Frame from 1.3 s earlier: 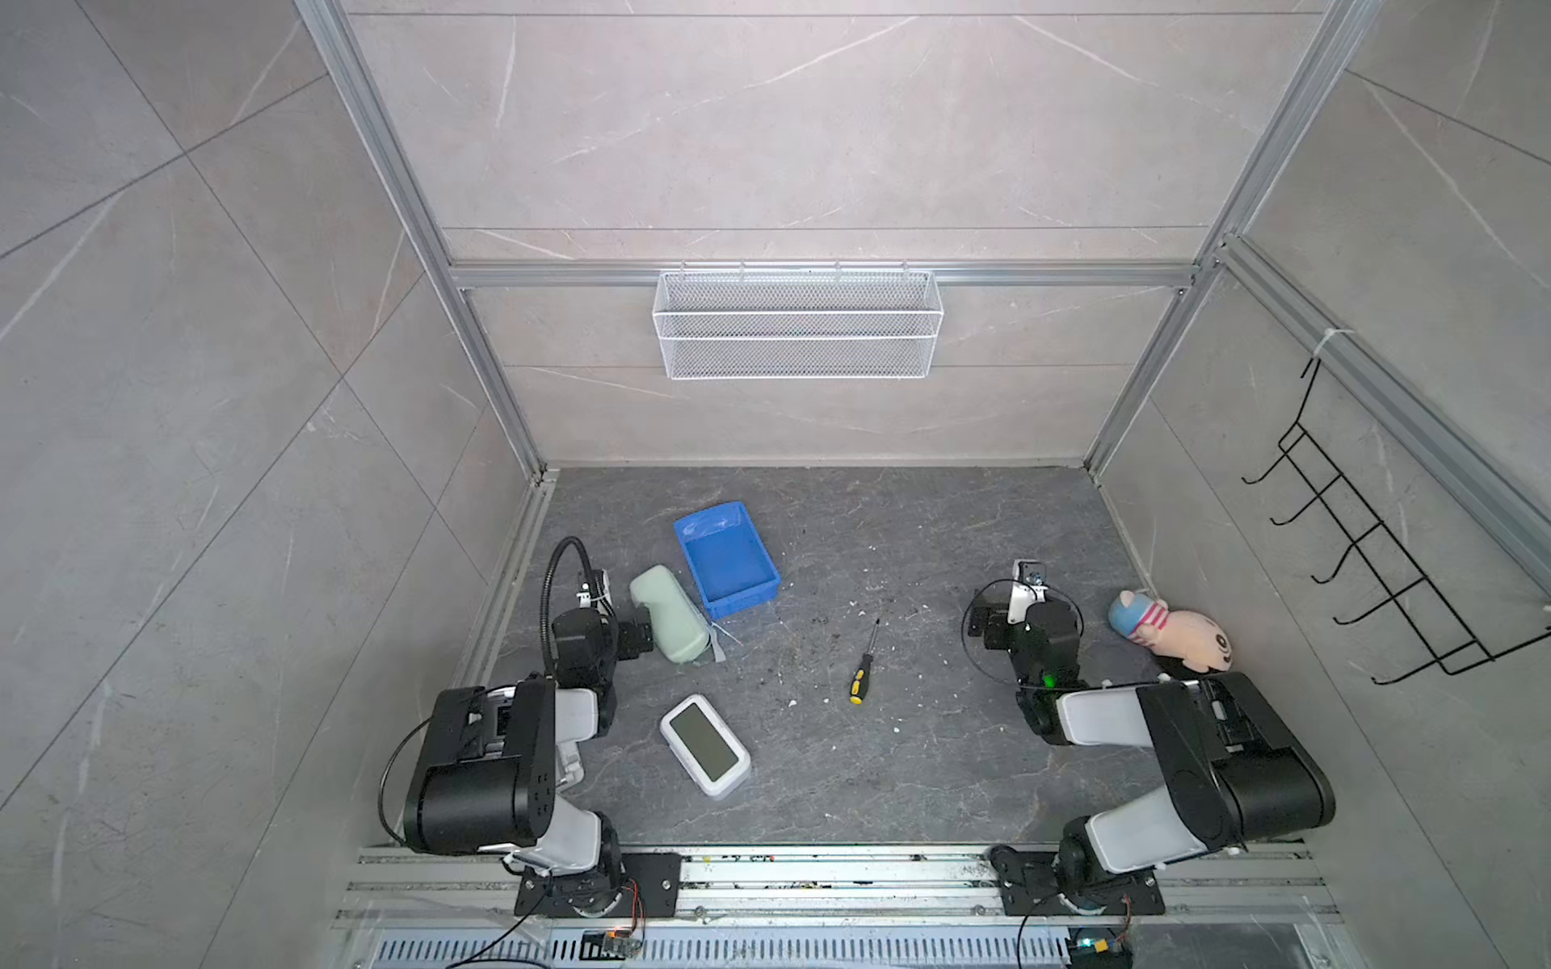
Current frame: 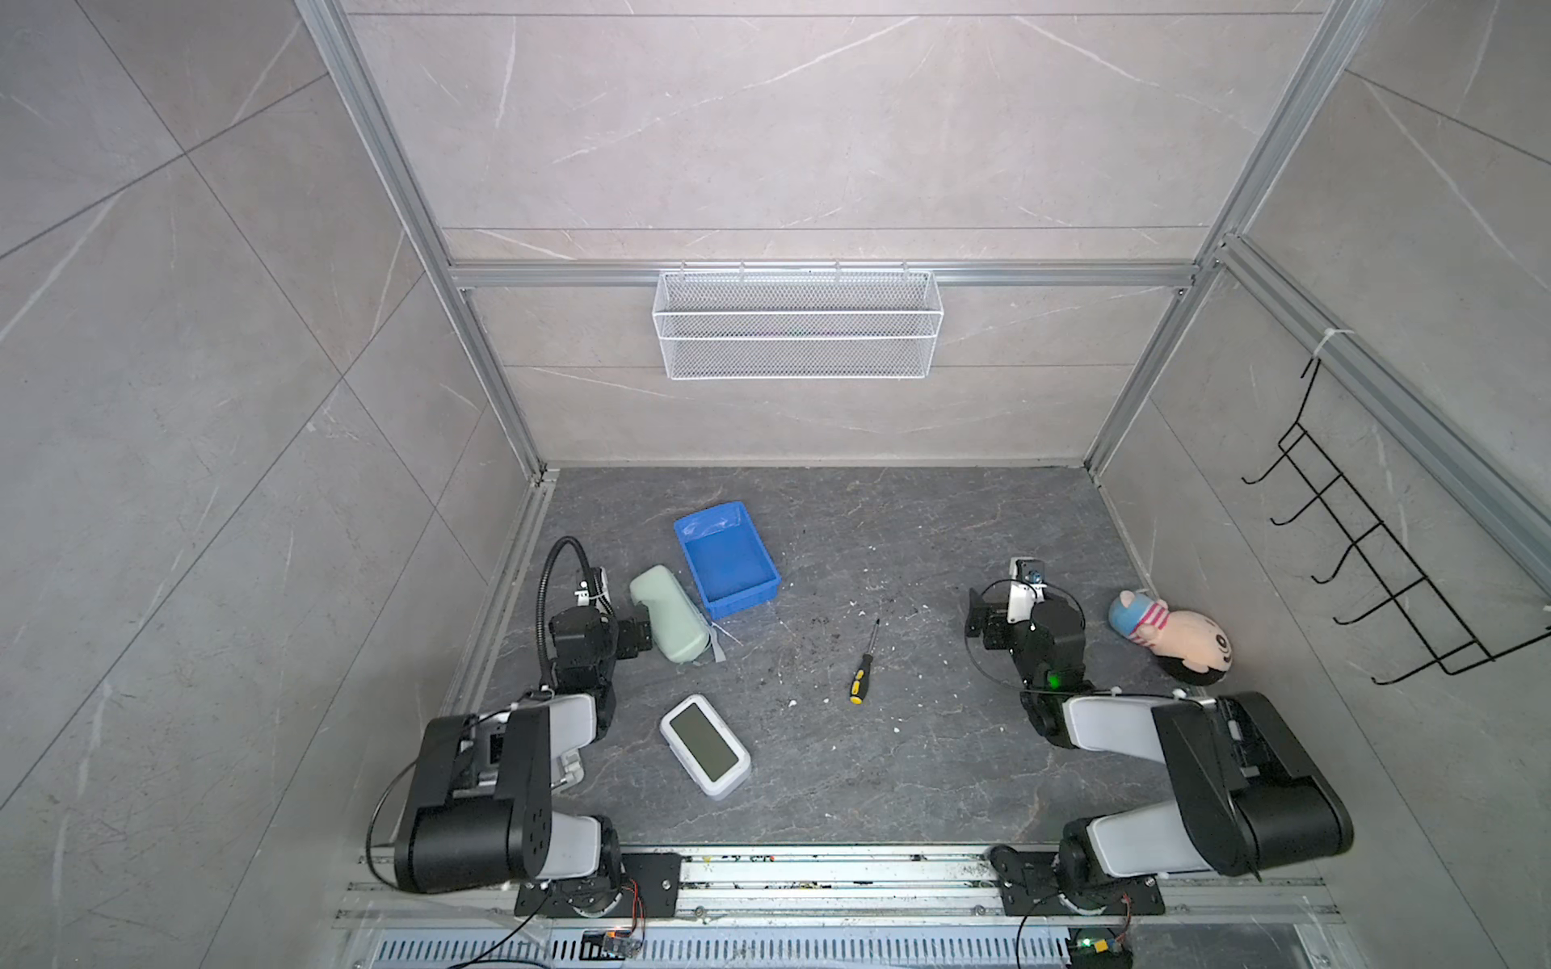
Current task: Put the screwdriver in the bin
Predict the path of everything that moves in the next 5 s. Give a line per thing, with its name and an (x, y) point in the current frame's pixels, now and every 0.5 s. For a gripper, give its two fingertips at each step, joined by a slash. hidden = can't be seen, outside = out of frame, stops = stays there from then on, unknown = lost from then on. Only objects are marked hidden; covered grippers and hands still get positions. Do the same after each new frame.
black and yellow screwdriver: (865, 666) (865, 666) (865, 666) (865, 666) (864, 666) (860, 665) (856, 662) (856, 661) (857, 647) (836, 607) (791, 568)
left gripper: (647, 606)/(647, 649) (699, 575)/(701, 619) (796, 577)/(796, 621) (855, 634)/(828, 649) (882, 678)/(840, 671) (871, 678)/(846, 672) (864, 674)/(847, 671) (863, 673)/(846, 671) (864, 659)/(847, 657) (843, 619)/(826, 618) (800, 579)/(783, 580)
right gripper: (972, 591)/(967, 635) (976, 582)/(989, 638) (971, 657)/(1015, 713) (972, 697)/(1029, 751) (974, 712)/(1035, 767) (973, 714)/(1035, 769) (972, 715)/(1033, 769) (970, 713)/(1032, 766) (968, 705)/(1029, 758) (954, 680)/(1013, 733) (904, 655)/(961, 700)

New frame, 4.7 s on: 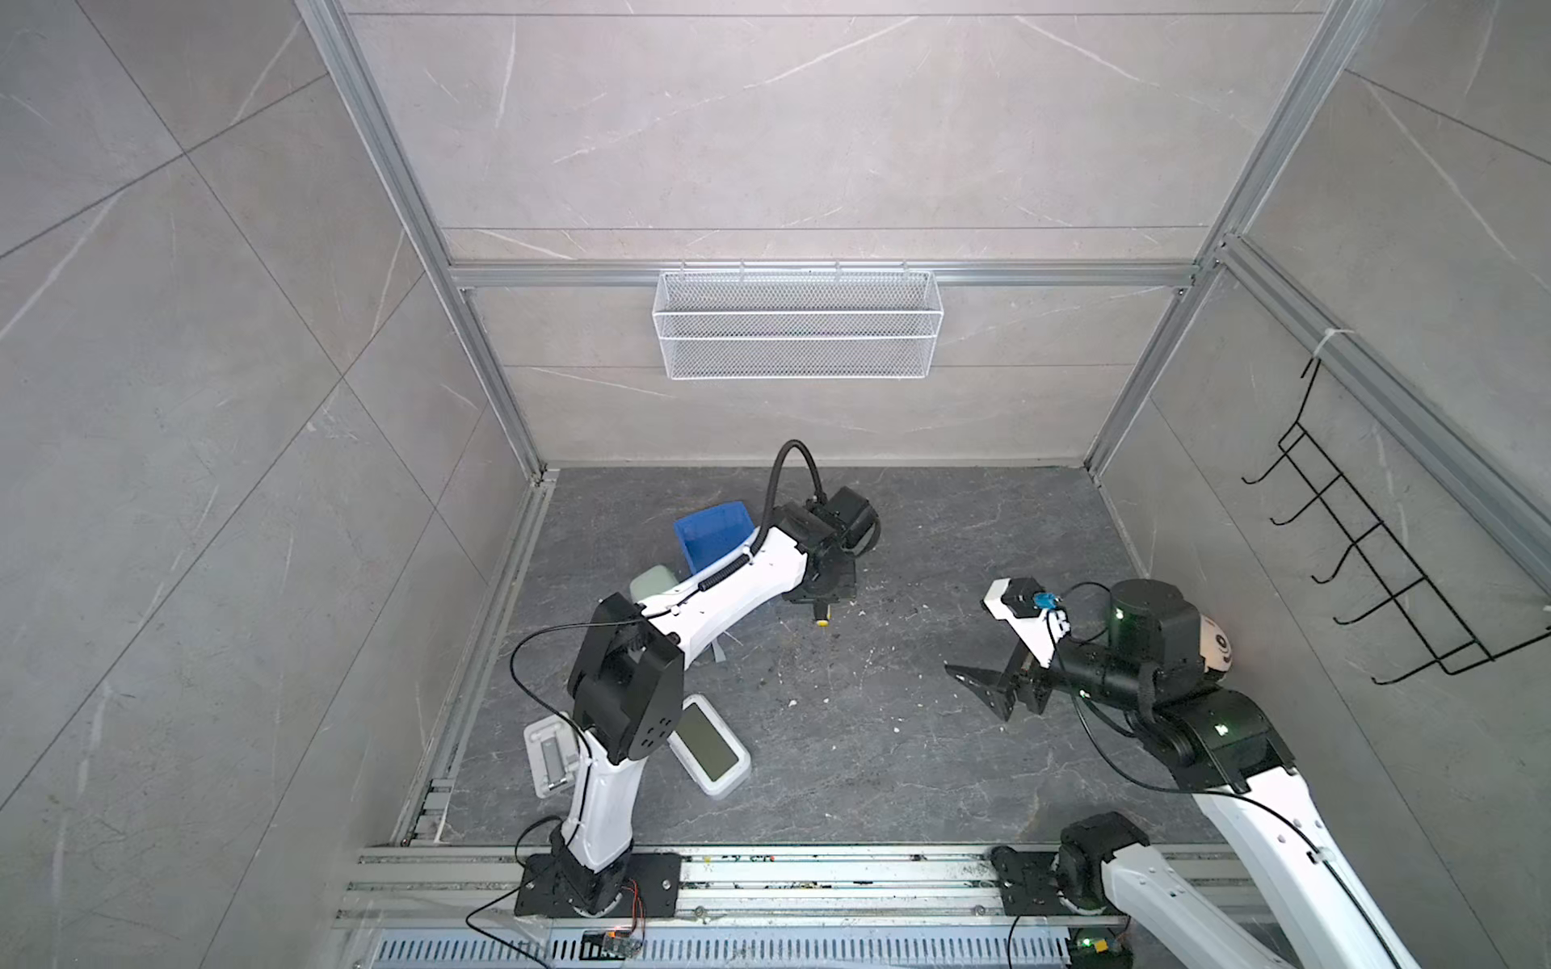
black and yellow screwdriver: (822, 586) (771, 556) (738, 538) (730, 548) (732, 554) stops
left gripper: (829, 598)/(812, 598) (780, 566)/(763, 568) (747, 550)/(730, 552) (739, 557)/(722, 562) (744, 560)/(721, 567) (750, 552)/(714, 564) (746, 535)/(715, 554) (722, 531)/(725, 577) (686, 603)/(683, 644) (647, 606)/(650, 647) (650, 608)/(652, 649)
right gripper: (945, 666)/(1003, 719) (877, 648)/(933, 687) (822, 617)/(876, 654) (805, 601)/(856, 640) (805, 599)/(856, 640) (806, 604)/(857, 644) (817, 612)/(867, 655) (858, 620)/(899, 673) (950, 596)/(960, 652) (972, 610)/(967, 654) (969, 594)/(967, 637)

